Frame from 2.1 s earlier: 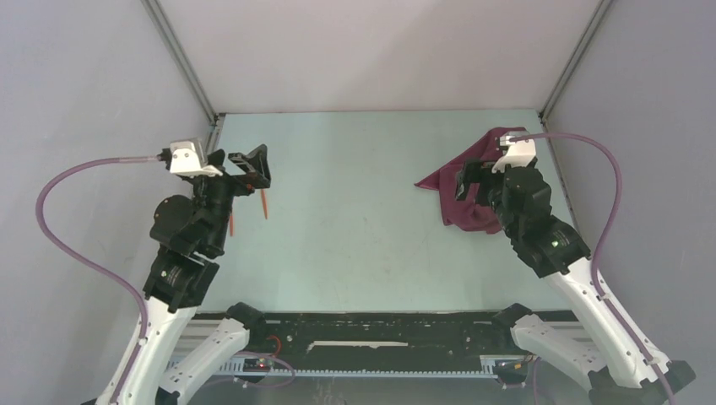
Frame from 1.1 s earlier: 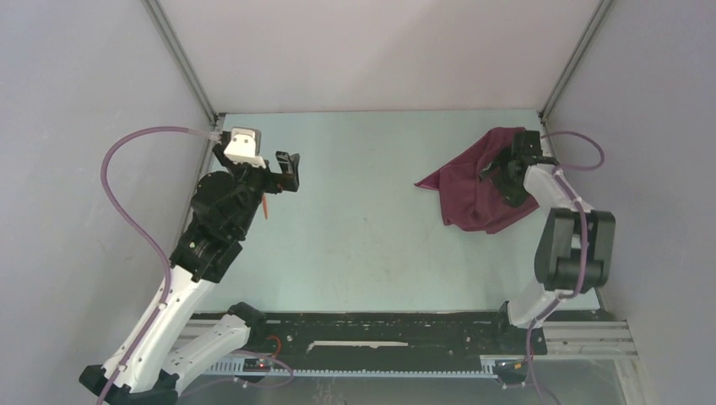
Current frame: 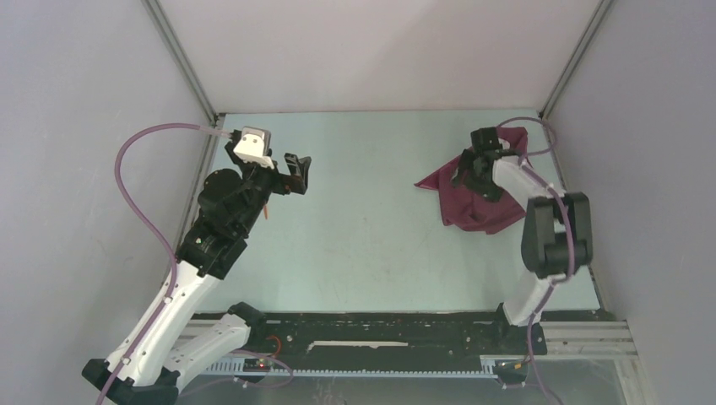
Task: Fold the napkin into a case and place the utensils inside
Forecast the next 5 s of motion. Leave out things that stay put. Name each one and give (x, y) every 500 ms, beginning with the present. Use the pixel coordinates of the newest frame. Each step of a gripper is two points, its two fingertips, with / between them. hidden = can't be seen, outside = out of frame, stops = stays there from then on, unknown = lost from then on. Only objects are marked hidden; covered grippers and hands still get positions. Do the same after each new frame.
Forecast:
maroon cloth napkin: (483, 183) (469, 197) (390, 236) (388, 237) (388, 237) (389, 236) (370, 160) (370, 175) (379, 221) stops
robot's left gripper: (273, 149)/(309, 156) (276, 149)/(311, 157) (287, 166)/(319, 165) (321, 242)/(345, 238) (334, 262)/(356, 259) (352, 249)/(354, 248) (317, 93)/(317, 93) (313, 179)/(313, 179) (286, 224)/(313, 215) (289, 252)/(312, 237) (301, 256)/(319, 240)
robot's right gripper: (458, 188)/(484, 199) (461, 206)/(461, 206) (377, 229)/(394, 227) (422, 228)/(444, 232) (421, 240)/(440, 244) (424, 237)/(424, 237) (443, 101)/(443, 101) (445, 197)/(447, 198) (450, 215)/(472, 224) (457, 227)/(478, 241) (446, 238)/(462, 252)

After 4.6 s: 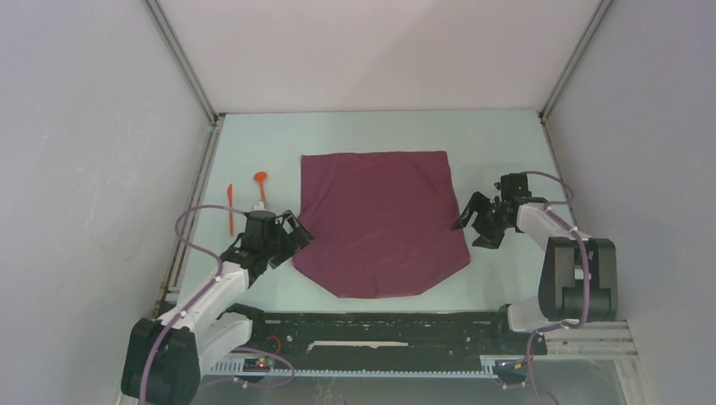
robot's left gripper: (290, 253)/(312, 237) (308, 252)/(323, 236) (309, 230)/(320, 215) (289, 275)/(309, 255) (291, 197)/(311, 182) (296, 176)/(316, 164) (303, 173)/(319, 163) (307, 169)/(315, 163) (308, 153)/(308, 153) (296, 143)/(308, 137) (299, 158)/(320, 151)
robot's right gripper: (453, 229)/(473, 243) (444, 239)/(459, 254) (460, 227)/(467, 243) (452, 251)/(470, 262) (445, 177)/(460, 183) (443, 153)/(460, 156) (443, 157)/(459, 159) (444, 159)/(452, 159) (449, 156)/(449, 156) (447, 150)/(465, 151) (433, 160)/(448, 158)

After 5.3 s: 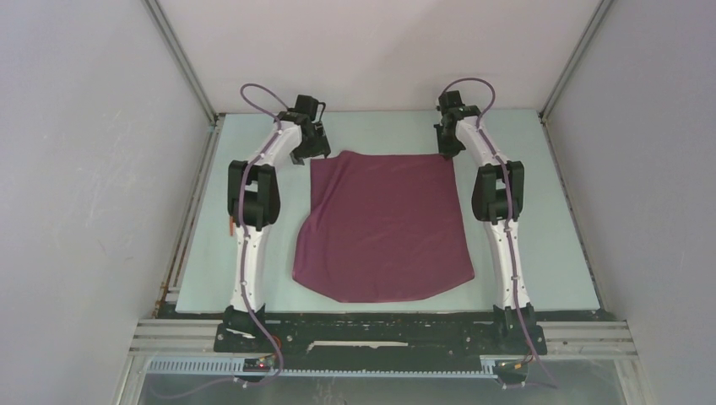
robot's left gripper: (304, 163)/(324, 157) (310, 169)/(320, 165) (316, 160)/(317, 159) (317, 149)/(317, 149) (301, 158)/(317, 149) (295, 239)/(319, 225) (316, 260)/(334, 249) (316, 275)/(329, 260) (301, 268)/(321, 253) (330, 261)/(349, 251) (331, 260)/(350, 250)
robot's right gripper: (449, 159)/(449, 159) (459, 155)/(464, 155) (456, 153)/(475, 152) (458, 157)/(460, 156) (473, 135)/(474, 135) (439, 151)/(466, 154) (443, 211)/(469, 220) (446, 208)/(471, 220) (462, 237)/(482, 257) (452, 243)/(466, 263) (472, 241)/(483, 266)

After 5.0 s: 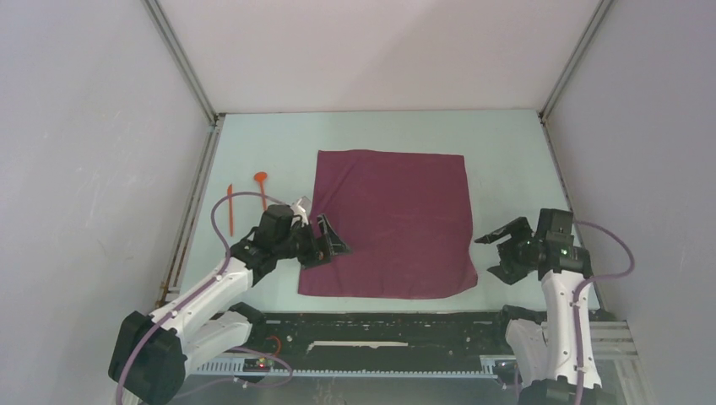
robot's left gripper: (331, 259)/(350, 250) (330, 249)/(351, 240) (328, 251)/(348, 243) (328, 251)/(348, 243) (320, 231)/(341, 220) (314, 172)/(336, 160) (314, 172)/(335, 163) (315, 182)/(336, 172) (303, 205)/(325, 195) (300, 229)/(323, 219) (328, 166)/(343, 157)
robot's right gripper: (477, 243)/(488, 268) (456, 259)/(483, 277) (462, 257)/(482, 279) (452, 272)/(471, 294) (462, 244)/(484, 265) (459, 178)/(477, 189) (464, 172)/(477, 174) (472, 165)/(472, 165) (475, 150)/(475, 150) (438, 144)/(461, 143) (410, 189)/(431, 195)

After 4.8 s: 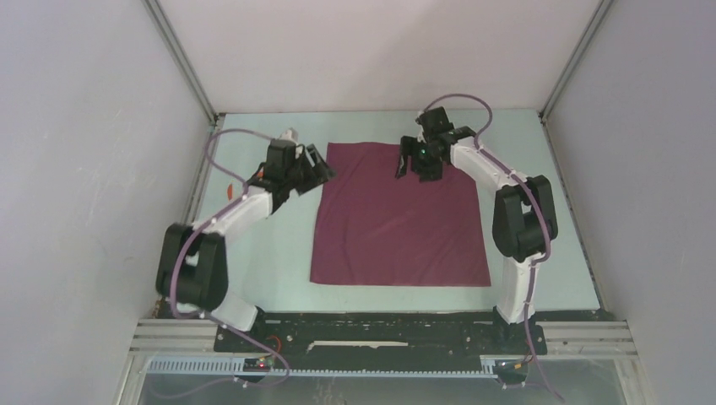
robot's left gripper: (318, 182)/(335, 173) (342, 162)/(355, 149) (332, 157)/(347, 141) (309, 151)/(328, 136) (317, 185)/(339, 169) (307, 239)/(328, 226) (304, 252)/(324, 240) (304, 254)/(324, 242) stops
robot's right gripper: (399, 178)/(420, 181) (427, 180)/(447, 187) (433, 181)/(453, 190) (427, 182)/(449, 191) (447, 211)/(470, 224) (476, 256)/(493, 271) (475, 267)/(489, 279) (476, 272)/(485, 280) (470, 273)/(481, 282) (472, 273)/(484, 283) (474, 272)/(487, 282)

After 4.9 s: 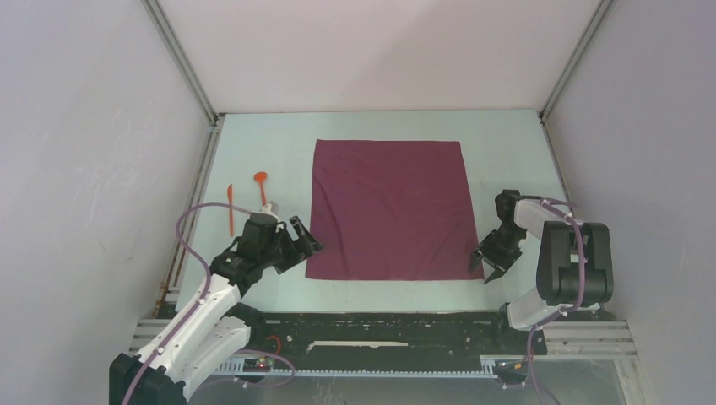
maroon cloth napkin: (393, 211) (393, 211) (393, 211) (393, 211) (393, 211) (393, 211) (391, 200) (398, 198) (398, 219) (401, 214) (402, 190)
robot's left gripper: (301, 259)/(322, 246) (301, 259)/(322, 246) (296, 281)/(317, 263) (299, 282)/(318, 264) (302, 281)/(315, 269) (314, 270)/(314, 270) (311, 242)/(311, 242) (295, 169)/(295, 169) (274, 130)/(274, 130) (332, 127)/(332, 127) (341, 122)/(341, 122)
robot's right gripper: (474, 272)/(487, 282) (475, 272)/(481, 277) (476, 273)/(476, 273) (476, 273)/(476, 273) (476, 273)/(476, 273) (476, 273)/(476, 273) (472, 239)/(472, 239) (498, 181)/(498, 181) (509, 153)/(509, 153) (486, 147)/(486, 147) (478, 131)/(478, 131)

